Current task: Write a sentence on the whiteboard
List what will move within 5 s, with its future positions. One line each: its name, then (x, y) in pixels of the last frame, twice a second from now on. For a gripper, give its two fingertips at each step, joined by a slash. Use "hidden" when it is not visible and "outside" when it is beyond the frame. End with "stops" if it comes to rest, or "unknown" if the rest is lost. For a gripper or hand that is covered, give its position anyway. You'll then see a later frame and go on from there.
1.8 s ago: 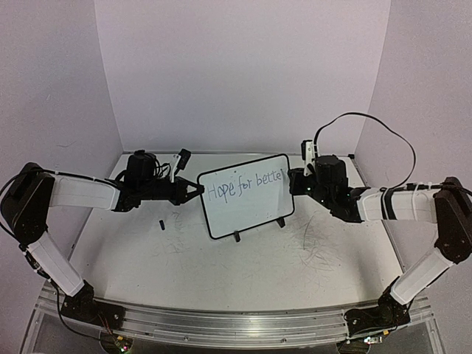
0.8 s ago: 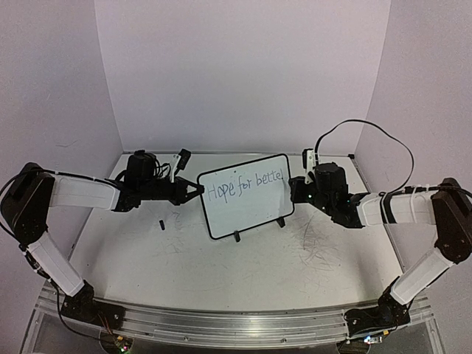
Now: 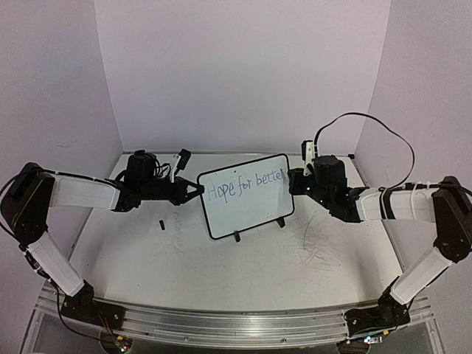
white marker pen: (288, 172) (288, 173) (294, 177) (298, 182) (274, 193) (255, 201) (251, 202) (235, 209) (228, 216) stops
right gripper: (287, 173)/(289, 170) (287, 174)/(289, 171) (293, 179)/(294, 175) (296, 183)/(297, 179) (272, 194)/(273, 191) (254, 203)/(255, 199) (249, 203)/(251, 199) (234, 209)/(235, 206) (226, 217)/(228, 214) stops

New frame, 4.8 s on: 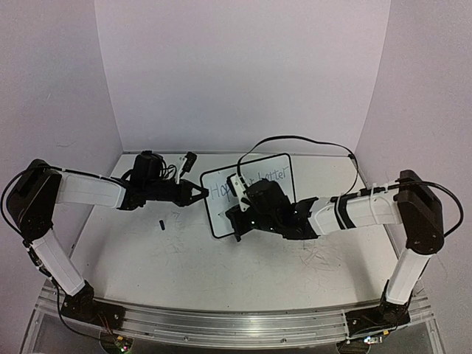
white marker pen: (226, 215) (225, 218) (226, 217) (228, 216) (229, 213) (229, 210) (229, 206) (230, 207) (232, 214) (232, 216) (237, 213)
right gripper: (225, 215)/(226, 212) (224, 219)/(226, 215) (226, 218)/(227, 214) (227, 217)/(229, 213) (228, 214)/(230, 211) (228, 210)/(230, 207) (229, 207)/(230, 203) (229, 208)/(231, 204) (231, 215)/(232, 211) (232, 217)/(233, 213) (236, 213)/(237, 210)

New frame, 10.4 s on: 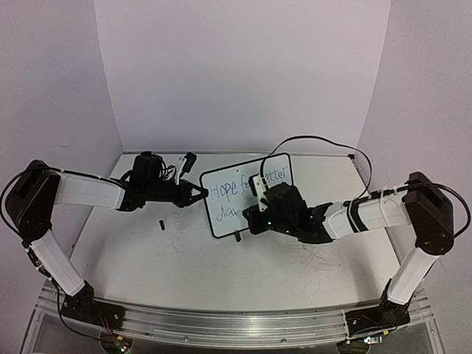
white marker pen: (243, 214) (244, 214) (243, 209) (244, 209) (246, 215) (243, 224) (246, 216) (247, 208) stops
right gripper: (242, 215)/(243, 211) (243, 215)/(245, 211) (243, 210)/(244, 206) (243, 210)/(244, 206) (245, 216)/(246, 212) (241, 224)/(243, 221) (245, 217)/(246, 213) (246, 209)/(247, 205) stops

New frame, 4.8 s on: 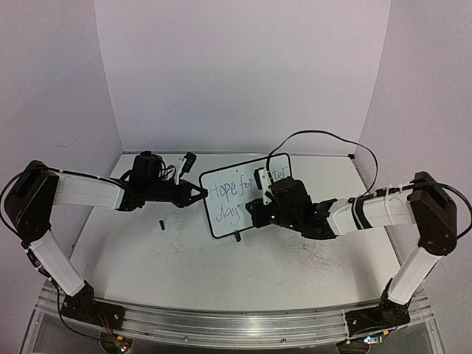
white marker pen: (246, 206) (246, 208) (248, 210) (248, 213) (250, 214) (252, 212) (252, 210) (270, 196) (298, 175) (305, 170) (308, 166)
left gripper: (207, 193)/(204, 191) (207, 193)/(204, 191) (207, 193)/(204, 191) (207, 193)/(204, 191) (207, 193)/(204, 191) (207, 193)/(204, 191) (207, 193)/(204, 191) (205, 193)/(203, 190) (190, 190)/(187, 186) (169, 207)/(169, 202) (162, 226)/(167, 220)
right gripper: (245, 207)/(246, 204) (245, 209)/(247, 205) (247, 211)/(249, 207) (248, 213)/(249, 210) (249, 215)/(250, 211) (251, 213)/(252, 209) (251, 211)/(252, 207) (268, 197)/(270, 194) (295, 176)/(298, 172) (302, 170)/(305, 167) (305, 167)/(308, 164)

